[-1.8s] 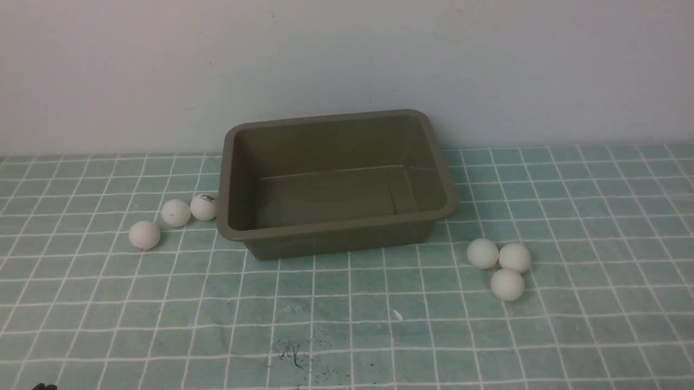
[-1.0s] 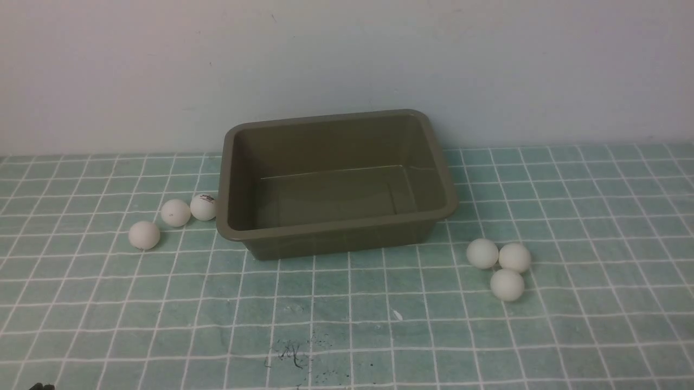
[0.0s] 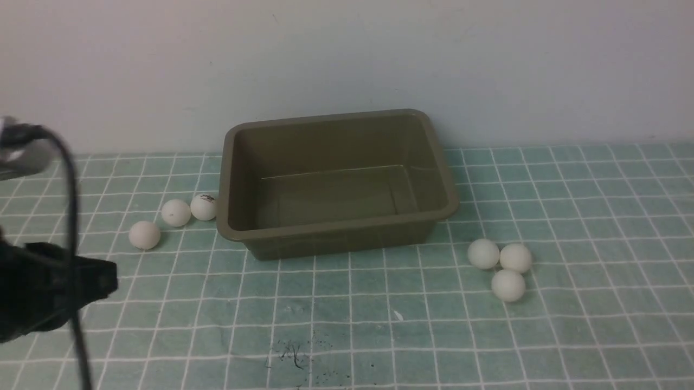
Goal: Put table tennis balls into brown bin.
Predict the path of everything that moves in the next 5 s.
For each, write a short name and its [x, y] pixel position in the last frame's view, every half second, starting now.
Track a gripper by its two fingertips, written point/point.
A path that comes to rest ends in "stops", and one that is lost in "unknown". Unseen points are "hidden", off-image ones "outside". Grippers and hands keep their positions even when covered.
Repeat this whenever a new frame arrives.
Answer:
white table tennis ball: [144, 235] [142, 234] [140, 232] [175, 216] [235, 188] [278, 238] [280, 238] [290, 234] [306, 232] [315, 232] [322, 232]
white table tennis ball: [176, 212] [176, 212] [176, 212] [176, 212] [176, 212] [176, 212] [176, 212] [171, 209] [247, 127] [313, 151] [364, 173]
white table tennis ball: [507, 285] [507, 285] [507, 285] [507, 285] [507, 285] [507, 285] [414, 153] [324, 189] [272, 174] stops
white table tennis ball: [515, 258] [515, 258] [515, 258] [515, 258] [515, 258] [515, 258] [515, 258] [515, 258] [515, 258] [486, 196] [451, 150]
robot's left gripper: [100, 274]/[100, 274] [125, 235]/[126, 235] [117, 222]/[145, 223] [128, 237]/[152, 237] [227, 167]/[250, 168] [198, 140]/[209, 140] [156, 195]/[171, 196] [163, 210]/[184, 211] [241, 126]/[262, 128] [230, 131]/[242, 134] [193, 159]/[207, 160]
robot's right gripper: outside outside [673, 299]/[673, 299] [602, 269]/[625, 271] [505, 284]/[542, 280] [494, 292]/[521, 290] [397, 141]/[429, 138] [543, 96]/[554, 93] [516, 235]/[542, 234] [518, 258]/[544, 257] [425, 124]/[451, 123]

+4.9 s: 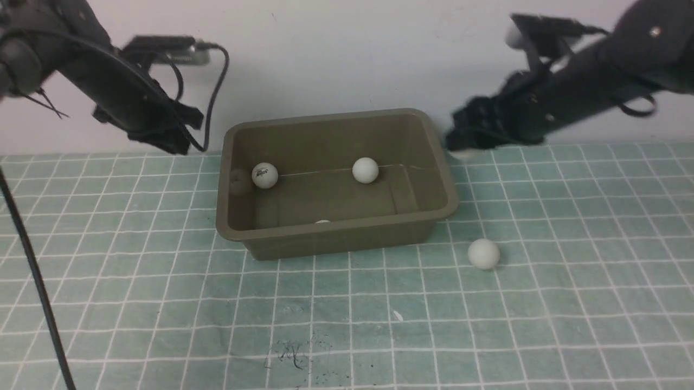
white table tennis ball: [323, 233] [317, 228] [309, 227] stops
white table tennis ball: [365, 170] [358, 185] [345, 182] [329, 175] [330, 173] [337, 173] [333, 173] [323, 173] [314, 172] [325, 173] [330, 173]
white table tennis ball: hidden hidden hidden [311, 192] [347, 204] [397, 224] [414, 229] [419, 229] stops
white table tennis ball: [265, 174] [279, 170] stops
white table tennis ball: [463, 146] [404, 163] [385, 168] [376, 170] [368, 172] [367, 172] [374, 171] stops
white table tennis ball: [483, 253] [483, 253] [483, 253] [483, 253] hidden [464, 126] [396, 177] [358, 190] [332, 190] [332, 200] [335, 204]
robot's left gripper: [183, 147]/[189, 148] [213, 173]/[248, 169] [214, 171]/[234, 170] [250, 95]/[271, 99] [246, 49]/[256, 53] outside outside outside outside outside outside
robot's right gripper: [454, 141]/[480, 140] [393, 102]/[441, 100] [461, 82]/[489, 73] [532, 195]/[539, 194] [471, 259]/[514, 252] [483, 179]/[510, 177] [417, 77]/[462, 69] outside outside stops

